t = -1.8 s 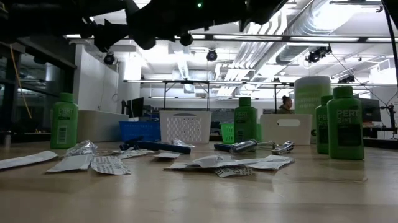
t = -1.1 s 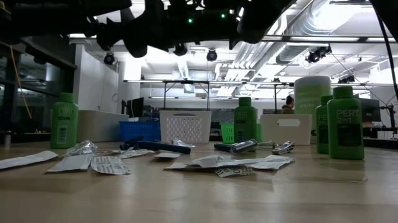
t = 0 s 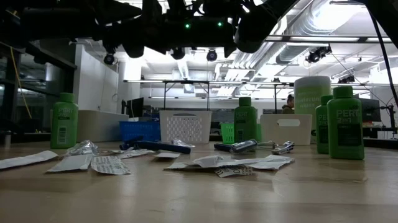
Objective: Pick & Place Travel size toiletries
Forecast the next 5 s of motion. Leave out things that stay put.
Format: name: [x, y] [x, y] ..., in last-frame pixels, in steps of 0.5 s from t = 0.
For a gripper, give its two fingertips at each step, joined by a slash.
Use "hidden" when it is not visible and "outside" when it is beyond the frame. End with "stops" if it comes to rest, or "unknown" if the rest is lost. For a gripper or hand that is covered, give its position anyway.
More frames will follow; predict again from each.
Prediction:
dark deodorant stick: [132, 32] [131, 31] [131, 37] [119, 56] [103, 81] [96, 105] hidden hidden hidden hidden hidden
robot's left gripper: [146, 27]/[142, 12] [145, 27]/[143, 17] [145, 31]/[144, 22] [128, 54]/[136, 52] [106, 77]/[116, 77] [100, 108]/[112, 106] [102, 104]/[118, 101] [97, 103]/[111, 97] [81, 102]/[95, 92] [78, 95]/[91, 87] [71, 102]/[83, 99]
robot's right gripper: [123, 27]/[133, 35] [123, 28]/[133, 36] [120, 35]/[135, 46] [143, 47]/[157, 55] [146, 48]/[159, 55] [148, 51]/[162, 58] [150, 56]/[163, 62] [164, 56]/[176, 63] [171, 60]/[182, 65] [171, 60]/[182, 65] [176, 67]/[187, 71]

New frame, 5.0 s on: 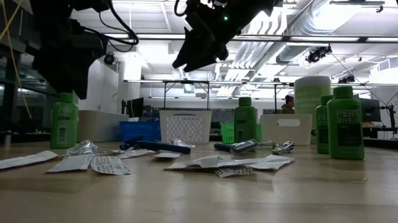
green shampoo bottle: [64, 122] [64, 122] [64, 122] [79, 111] [105, 91] [120, 92] [129, 107] [137, 121] [138, 122] [143, 123] [151, 125]
robot's left gripper: [71, 102]/[83, 99] [63, 105]/[76, 102] [61, 109]/[71, 107] [63, 109]/[66, 108] [92, 84]/[95, 84] [125, 80]/[129, 80] [135, 106]/[139, 106] [134, 113]/[139, 113] [134, 113]/[139, 114] [145, 112]/[151, 111] [148, 118]/[154, 117]
robot's right gripper: [176, 67]/[187, 71] [179, 71]/[189, 74] [179, 70]/[189, 73] [179, 70]/[189, 73] [187, 60]/[197, 63] [196, 53]/[207, 57] stops

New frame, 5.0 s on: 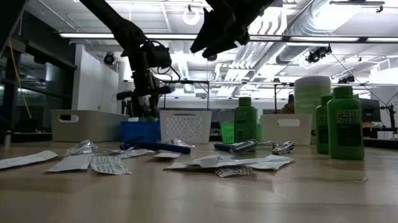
robot's left gripper: [148, 118]/[154, 117] [149, 118]/[156, 117] [152, 117]/[159, 116] [152, 117]/[159, 116] [151, 114]/[164, 112] [140, 90]/[153, 90] [90, 75]/[103, 70] [32, 84]/[44, 78] outside outside outside
robot's right gripper: [193, 51]/[204, 56] [193, 51]/[204, 56] [193, 51]/[204, 56] [194, 52]/[205, 57] [195, 53]/[206, 58] [208, 57]/[218, 61] [218, 52]/[226, 57] [219, 47]/[227, 53] stops

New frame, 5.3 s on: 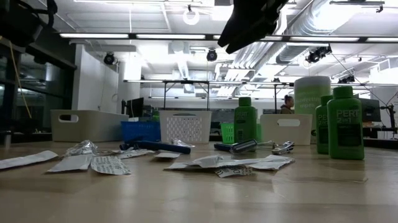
green shampoo bottle: hidden hidden [30, 76] [112, 83] [139, 100] [143, 113] [144, 120] [145, 122] [144, 123] [145, 125] [148, 125]
robot's left gripper: outside outside [5, 61]/[8, 59] [113, 76]/[117, 75] [135, 91]/[140, 90] [141, 106]/[146, 106] [141, 112]/[146, 112] [141, 113]/[146, 113] [141, 113]/[146, 113] [141, 116]/[146, 116] [144, 121]/[150, 121]
robot's right gripper: [220, 46]/[228, 52] [220, 46]/[228, 52] [220, 45]/[228, 50] [217, 42]/[226, 48] [215, 40]/[224, 47] [213, 38]/[222, 45] [212, 36]/[221, 44] [211, 36]/[221, 44] [209, 34]/[219, 42] stops

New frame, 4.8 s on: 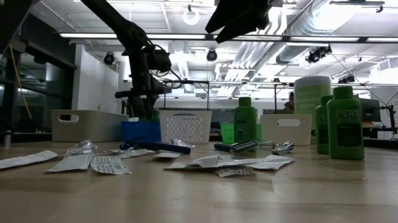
robot's left gripper: [143, 121]/[148, 120] [143, 122]/[150, 122] [147, 114]/[154, 113] [148, 107]/[155, 107] [150, 79]/[156, 78] [127, 70]/[133, 68] [105, 67]/[108, 63] [121, 59]/[120, 55] [115, 54]/[115, 50] [110, 59]/[108, 56] [110, 59]/[108, 56]
robot's right gripper: [208, 32]/[218, 41] [208, 32]/[218, 41] [208, 32]/[218, 41] [208, 32]/[218, 42] [213, 35]/[223, 44] [236, 27]/[248, 37] [263, 34]/[282, 47] [274, 42]/[293, 50] [257, 90]/[271, 91] [257, 115]/[266, 114] [248, 121]/[258, 121]

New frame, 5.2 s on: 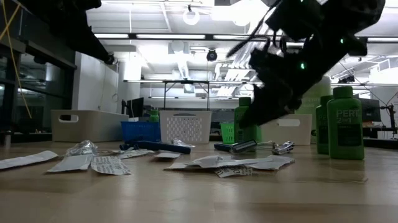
green shampoo bottle: [245, 123] [245, 123] [236, 107] [219, 79] [201, 48] [186, 39] [167, 45] [159, 46] [156, 51] [145, 70] [136, 90]
robot's left gripper: [109, 59]/[108, 56] [108, 60]/[107, 56] [108, 59]/[106, 55] [122, 42]/[121, 38] [160, 25]/[159, 15] [184, 28]/[184, 10] [183, 30]/[183, 12] [179, 37]/[179, 27] [174, 36]/[174, 31] [154, 56]/[157, 56] [149, 80]/[152, 80]
robot's right gripper: [242, 128]/[252, 127] [237, 137]/[245, 136] [237, 132]/[238, 132] [203, 79]/[205, 80] [186, 48]/[187, 51] [177, 44]/[178, 47] [153, 46]/[154, 48] [152, 59]/[153, 61] [153, 53]/[159, 62] [194, 45]/[205, 57] [199, 35]/[209, 47]

